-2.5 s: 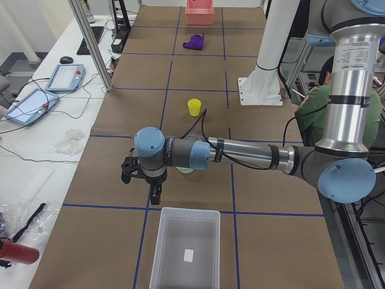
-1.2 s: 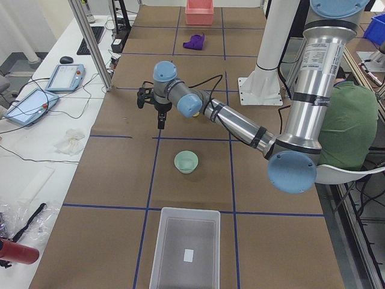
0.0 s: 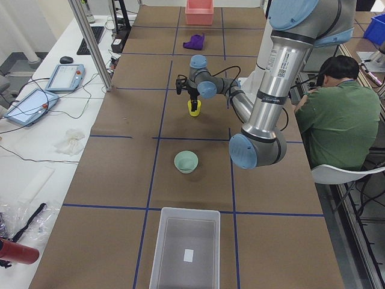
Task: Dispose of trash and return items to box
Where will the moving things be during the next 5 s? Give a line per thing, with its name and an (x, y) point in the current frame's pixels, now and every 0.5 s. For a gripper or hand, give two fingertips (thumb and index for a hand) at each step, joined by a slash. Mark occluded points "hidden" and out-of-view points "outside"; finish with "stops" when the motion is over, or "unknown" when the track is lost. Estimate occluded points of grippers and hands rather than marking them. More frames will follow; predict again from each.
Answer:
yellow cup: (194, 107) (194, 107) (194, 105) (192, 102) (182, 103) (172, 105) (163, 108) (158, 117) (152, 131) (143, 151) (140, 172)
purple cloth: (194, 42) (194, 42) (194, 42) (194, 42) (194, 42) (194, 42) (194, 42) (194, 42) (194, 40) (192, 35) (191, 30)
person's hand: outside (319, 83)/(319, 76) (318, 82)/(317, 75) (318, 81)/(316, 73) (323, 79)/(323, 70) (329, 78)/(330, 67) (334, 76)/(336, 64) outside outside outside outside
robot's left gripper: (193, 111)/(192, 100) (196, 115)/(195, 104) (196, 113)/(195, 108) (193, 104)/(193, 104) (182, 101)/(181, 101) (168, 105)/(168, 105) (162, 112)/(162, 111) (155, 123)/(155, 122) (151, 127)/(152, 127) (137, 147)/(137, 147) (135, 181)/(136, 180)
robot's right gripper: (189, 1)/outside (188, 0)/outside (188, 1)/outside (187, 8)/(189, 5) (189, 26)/(191, 22) (196, 41)/(197, 36) (202, 44)/(203, 38) (205, 44)/(205, 40) (203, 41)/(203, 40) (198, 33)/(198, 33) (196, 15)/(196, 15)

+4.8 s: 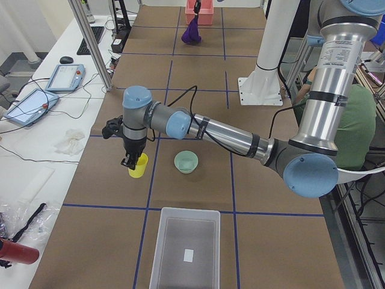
yellow cup: (138, 165) (145, 187) (152, 203) (160, 210) (175, 220) (186, 227) (185, 231) (180, 247) (177, 250) (173, 249) (171, 249)
purple cloth: (191, 32) (192, 24) (191, 16) (189, 8) (191, 5) (192, 3) (192, 3) (194, 4) (196, 5) stops
robot's left gripper: (133, 169)/(133, 168) (143, 199)/(143, 198) (145, 207)/(145, 207) (157, 217)/(158, 217) (179, 230)/(179, 229) (182, 232)/(183, 231) (179, 231)/(182, 222) (168, 224)/(174, 203) (152, 206)/(160, 185) (145, 191)/(154, 171) (152, 159)/(158, 141)
robot's right gripper: (196, 20)/(196, 20) (194, 8)/(194, 8) outside outside outside outside outside outside outside outside outside

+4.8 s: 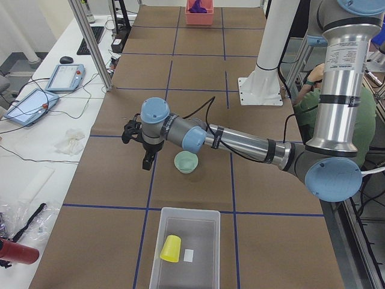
pale green bowl: (186, 162) (186, 162) (186, 162) (186, 162) (186, 161) (186, 159) (182, 155) (170, 156) (164, 187) (167, 221) (181, 251)
robot's left gripper: (148, 168)/(156, 149) (163, 155)/(168, 138) (180, 171)/(182, 155) (184, 178)/(186, 162) (186, 178)/(187, 166) (187, 168)/(187, 167) (185, 163)/(185, 163) (170, 166)/(170, 166) (153, 190)/(153, 190) (162, 243)/(162, 242) (178, 273)/(178, 272)
robot's right gripper: outside outside outside outside outside outside outside (191, 1)/outside stops

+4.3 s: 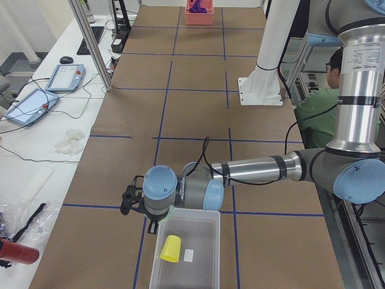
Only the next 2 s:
pale green bowl: (161, 209) (175, 239) (189, 269) (191, 276) (189, 278)
robot's left gripper: (156, 223)/(156, 222) (172, 264)/(172, 264) (186, 280)/(186, 279) outside/(185, 270) (155, 262)/(161, 233)

